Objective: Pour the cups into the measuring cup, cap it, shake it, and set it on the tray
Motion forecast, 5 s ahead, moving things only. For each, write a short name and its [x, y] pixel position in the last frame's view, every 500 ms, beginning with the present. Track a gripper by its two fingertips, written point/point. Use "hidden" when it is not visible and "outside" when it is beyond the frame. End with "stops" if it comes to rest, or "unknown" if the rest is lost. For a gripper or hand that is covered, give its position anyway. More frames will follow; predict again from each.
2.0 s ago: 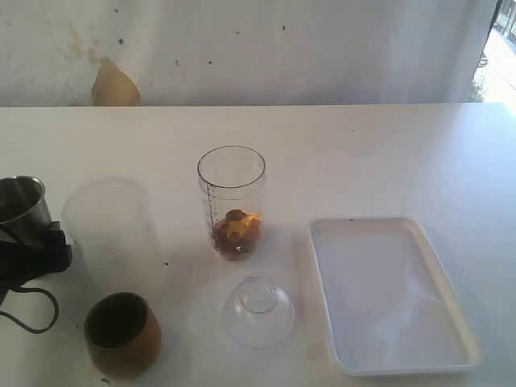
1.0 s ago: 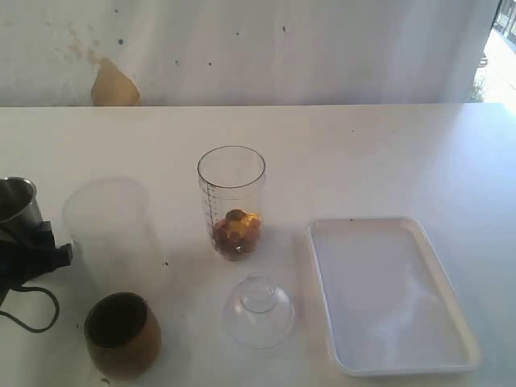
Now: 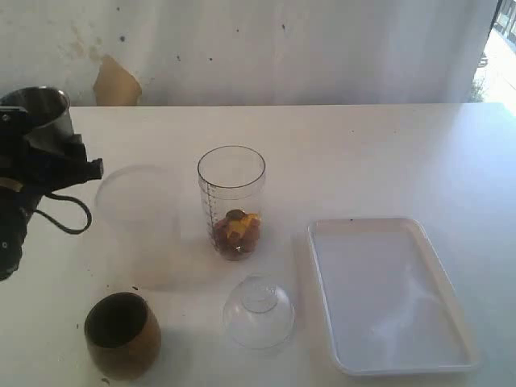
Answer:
stainless steel cup: [44, 131] [113, 57] [171, 62] [201, 76] [140, 50] [166, 81] [182, 88] [195, 95] [199, 91] [203, 77] [204, 73]
robot's left gripper: [19, 140]/[80, 140] [93, 60]/[147, 66] [160, 56]/[206, 79] [190, 65]/[227, 103] [129, 42]/[172, 72] [160, 76]/[194, 110] [179, 71]/[208, 112] [193, 81]/[215, 127] [196, 70]/[218, 119] [199, 59]/[222, 110] [203, 60]/[224, 113]

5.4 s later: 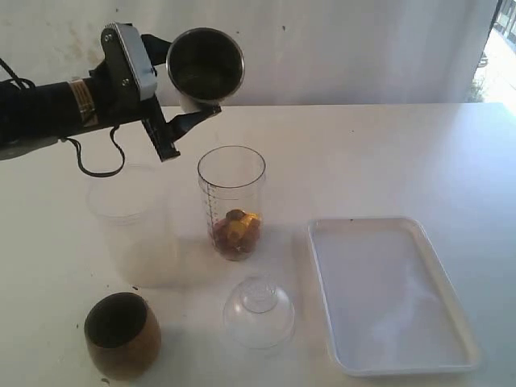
stainless steel cup: [205, 69] [206, 73] [208, 81] [209, 85] [208, 83] [207, 80] [207, 79] [207, 82] [207, 80] [172, 55] [67, 57]
robot's left gripper: [200, 53]/[221, 107] [201, 51]/[216, 109] [203, 50]/[214, 109] [205, 50]/[212, 109] [203, 45]/[211, 103] [201, 43]/[212, 102] [199, 43]/[214, 102] [204, 44]/[209, 102] [204, 43]/[210, 101] [184, 35]/[215, 80] [41, 74]/[85, 83]

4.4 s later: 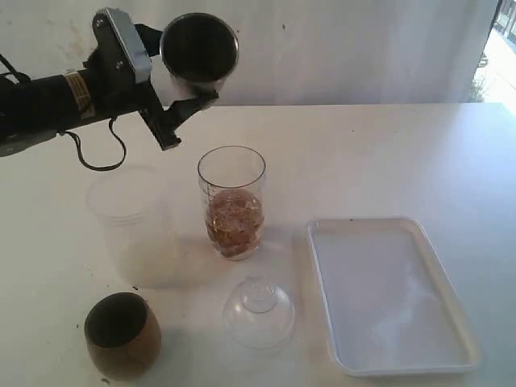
stainless steel cup: [198, 56] [66, 48] [71, 92] [76, 135] [79, 161] stops
robot's left gripper: [193, 43]/[218, 95] [57, 42]/[101, 53] [58, 144]/[99, 159] [68, 141]/[108, 158] [70, 157]/[109, 170] [64, 160]/[116, 172] [49, 169]/[105, 182] [4, 166]/[69, 178] outside/[5, 158] outside outside

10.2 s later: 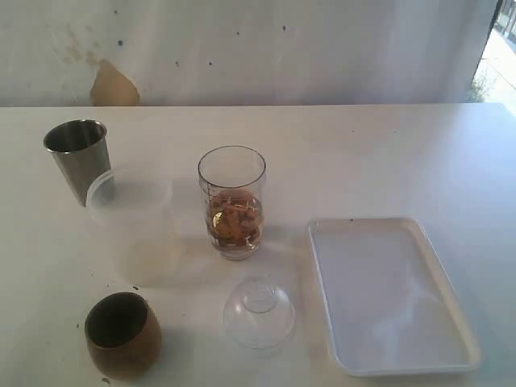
clear domed shaker lid: [259, 312] [259, 312] [259, 312] [259, 312] [259, 312] [265, 318] [269, 307] [261, 225] [246, 146] [233, 143] [239, 145]
robot's right gripper: outside [449, 189]/[472, 185] [316, 256]/[342, 237] [253, 288]/[285, 255] [236, 301]/[272, 268] [240, 302]/[268, 279] [255, 306]/[284, 281] [241, 206]/[277, 185] [217, 123]/[254, 106] [216, 133]/[250, 118] [221, 131]/[253, 118]

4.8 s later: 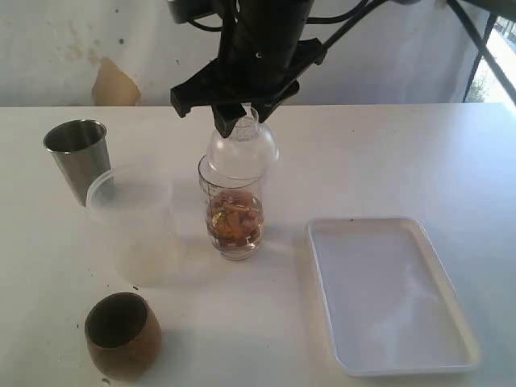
clear domed shaker lid: [243, 145] [235, 145] [232, 143] [230, 141] [229, 140] [230, 141] [231, 143] [231, 145] [232, 151] [232, 155] [231, 156]
robot's right gripper: [222, 130]/[255, 116] [219, 129]/[251, 116] [213, 127]/[245, 114] [212, 127]/[244, 115] [211, 122]/[243, 110] [211, 122]/[243, 110] [216, 110]/[249, 98] [214, 126]/[247, 114] [214, 133]/[246, 121] [212, 140]/[244, 128] [211, 142]/[241, 129]

